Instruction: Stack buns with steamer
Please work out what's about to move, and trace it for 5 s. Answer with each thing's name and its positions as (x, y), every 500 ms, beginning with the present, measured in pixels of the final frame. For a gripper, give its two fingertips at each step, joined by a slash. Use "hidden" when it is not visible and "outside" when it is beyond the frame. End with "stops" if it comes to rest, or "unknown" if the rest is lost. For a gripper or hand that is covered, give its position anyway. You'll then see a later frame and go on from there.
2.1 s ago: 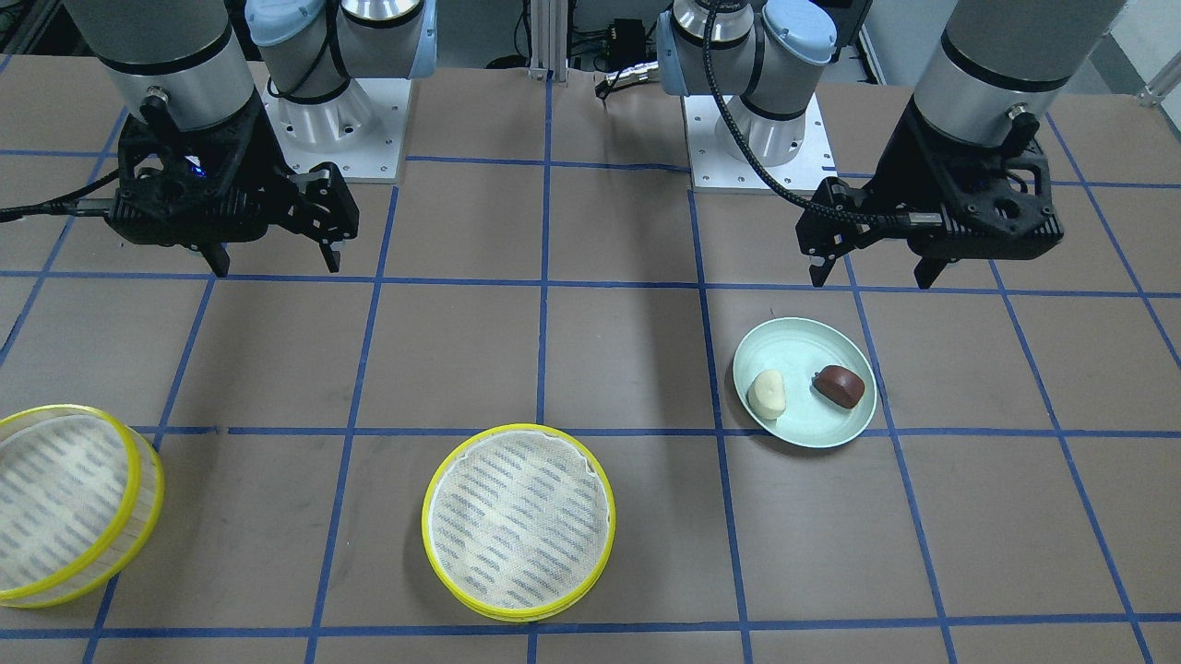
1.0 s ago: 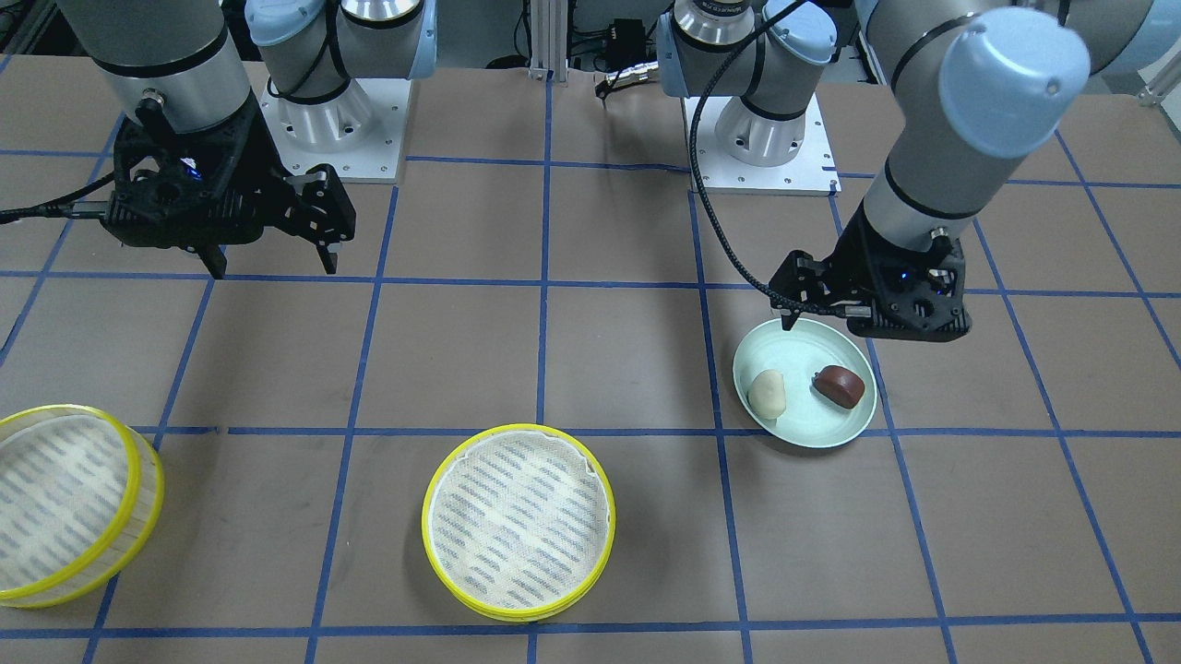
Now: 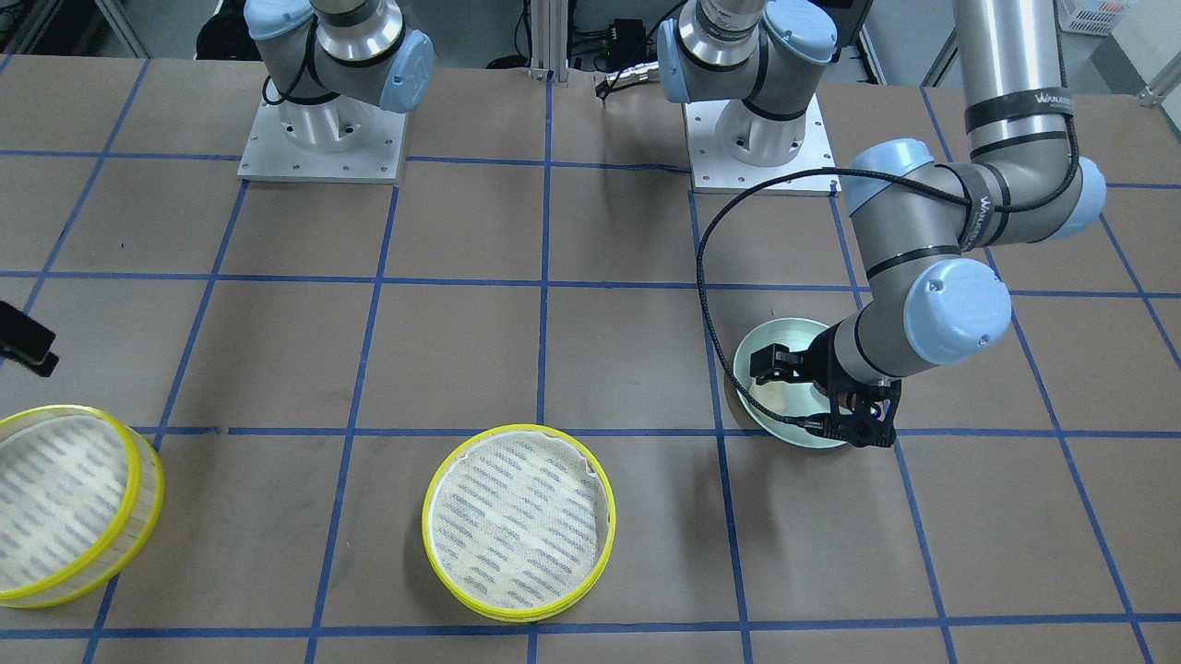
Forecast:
white bun: (768, 391) (768, 391) (772, 399) (783, 422) (795, 446) (734, 460) (658, 472) (582, 484) (562, 492) (559, 499) hidden
yellow-rimmed steamer tray: (57, 505) (57, 505) (57, 505) (57, 505) (57, 505) (55, 497) (53, 487) (50, 476) (136, 477) (248, 481) (359, 488)
robot's left gripper: (822, 392)/(759, 382) (803, 399)/(748, 390) (782, 401)/(758, 397) (797, 420)/(790, 419) (774, 448)/(766, 448) (653, 478)/(648, 478) (569, 490)/(563, 490) (567, 495)/(546, 495) (605, 490)/(538, 493) (723, 472)/(650, 480) (847, 419)/(775, 426)
robot's right gripper: (45, 369)/outside outside outside outside outside outside outside outside outside (111, 455)/(102, 454) (302, 451)/(294, 449)

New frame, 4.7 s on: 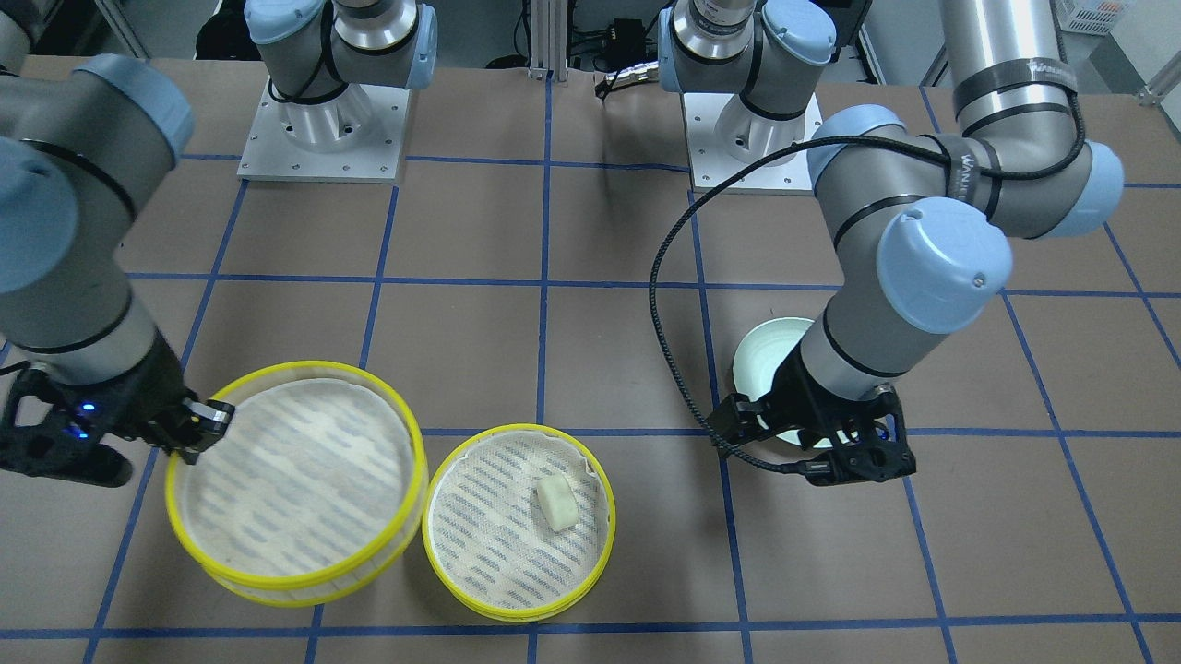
brown bun: hidden hidden (840, 386) (840, 386) (839, 387) (839, 400) (843, 420) (810, 449) (750, 463) (664, 464) (578, 465)
yellow-rimmed steamer tray: (297, 483) (409, 492) (488, 499) (501, 500) (514, 502) stops
robot's left gripper: (794, 447)/(720, 455) (863, 400)/(795, 407) (865, 386)/(802, 389) (853, 378)/(794, 381) (839, 382)/(804, 384) (834, 394)/(825, 395) (843, 410)/(837, 412) (817, 441)/(811, 444) (672, 462)/(665, 465) (581, 454)/(575, 457) (577, 450)/(551, 462)
robot's right gripper: (193, 453)/(184, 452) (361, 453)/(354, 451) (406, 457)/(400, 454) (421, 462)/(414, 459) (429, 463)/(423, 461) (432, 465)/(425, 463) (450, 475)/(406, 459) (420, 412)/(337, 394) (287, 302)/(186, 296) (276, 238)/(170, 239) (324, 241)/(223, 245)

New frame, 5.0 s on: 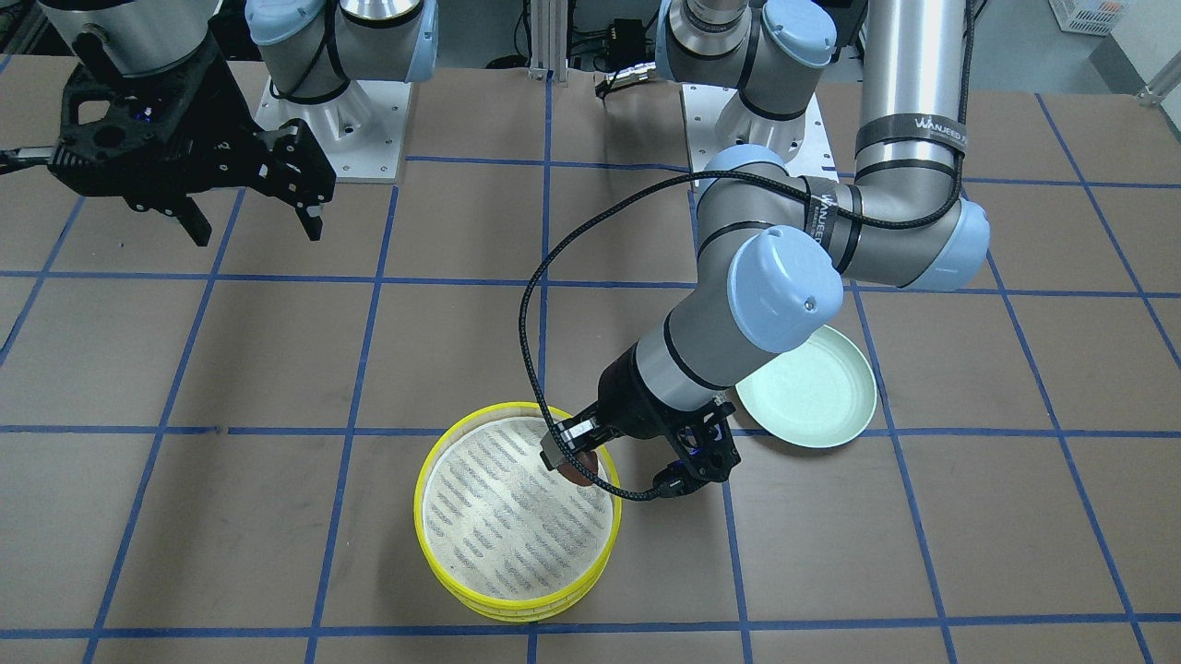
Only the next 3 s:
brown bun: (578, 465) (553, 470) (538, 476) stops
robot's left gripper: (577, 450)/(551, 462) (604, 438)/(542, 465) (712, 435)/(640, 450) (839, 385)/(757, 393) (892, 294)/(804, 303) (878, 257)/(790, 261) (881, 256)/(797, 262)
robot's right gripper: (324, 241)/(223, 245) (358, 245)/(260, 251) (358, 245)/(259, 251) (343, 246)/(244, 249) (325, 249)/(224, 249) stops

